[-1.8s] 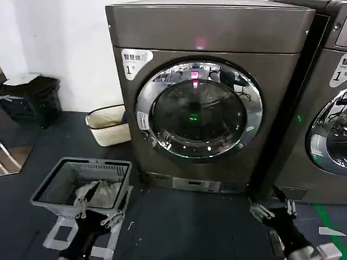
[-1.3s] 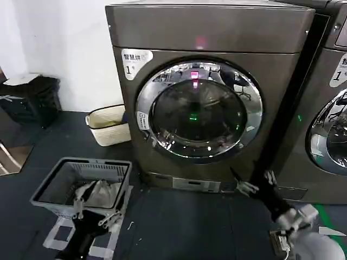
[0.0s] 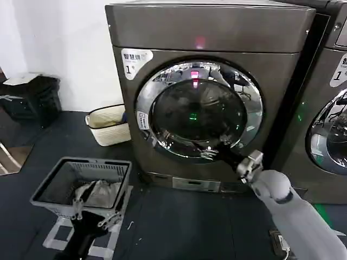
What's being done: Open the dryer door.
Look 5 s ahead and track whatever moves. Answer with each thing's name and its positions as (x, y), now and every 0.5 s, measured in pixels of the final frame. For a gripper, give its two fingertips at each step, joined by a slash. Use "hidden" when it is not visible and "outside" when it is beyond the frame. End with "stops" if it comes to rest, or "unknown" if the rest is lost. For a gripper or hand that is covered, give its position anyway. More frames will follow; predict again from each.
round chrome and glass dryer door: (199, 110) (199, 110) (199, 110) (199, 110) (199, 110) (199, 110) (199, 110) (199, 111) (196, 115) (200, 125) (205, 136)
left gripper: (96, 181)/(124, 191) (95, 182)/(124, 191) (95, 182)/(123, 191) (95, 182)/(123, 191) (94, 182)/(123, 191) (94, 182)/(123, 191) (94, 182)/(123, 191) (94, 182)/(123, 191) (93, 182)/(122, 191) (92, 176)/(120, 187) (90, 170)/(117, 181)
right gripper: (192, 142)/(211, 131) (177, 137)/(196, 123) (166, 134)/(184, 121) (154, 132)/(172, 119) (145, 130)/(162, 116) (141, 130)/(157, 116) (137, 131)/(152, 116) (134, 134)/(148, 117) (134, 146)/(147, 127) (150, 169)/(156, 143) (170, 195)/(168, 160)

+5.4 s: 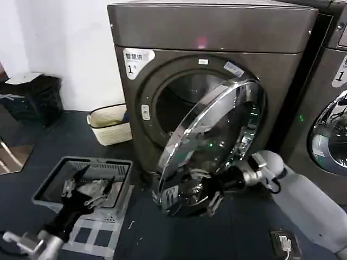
round chrome and glass dryer door: (210, 145) (209, 145) (221, 151) (239, 161) (258, 170) (282, 174) (305, 171) (316, 167) (318, 165) stops
left gripper: (89, 164)/(114, 176) (108, 158)/(130, 173) (136, 154)/(157, 173) (169, 153)/(191, 174) (203, 152)/(225, 176) (235, 152)/(258, 175) (259, 152)/(280, 174) (260, 151)/(282, 173) (229, 157)/(252, 183) (142, 172)/(163, 187) (89, 182)/(102, 191)
right gripper: (185, 215)/(178, 174) (219, 203)/(215, 169) (234, 203)/(238, 176) (238, 210)/(251, 191) (242, 216)/(263, 206) outside outside outside outside outside outside

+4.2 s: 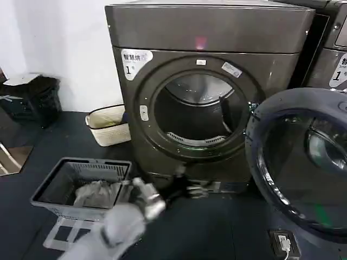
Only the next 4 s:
left gripper: (196, 161)/(218, 183) (106, 179)/(126, 190) (77, 184)/(87, 192) (73, 185)/(84, 187) (70, 186)/(81, 182) (72, 187)/(86, 180) (81, 183)/(98, 175) (87, 179)/(108, 169) (82, 184)/(101, 171)

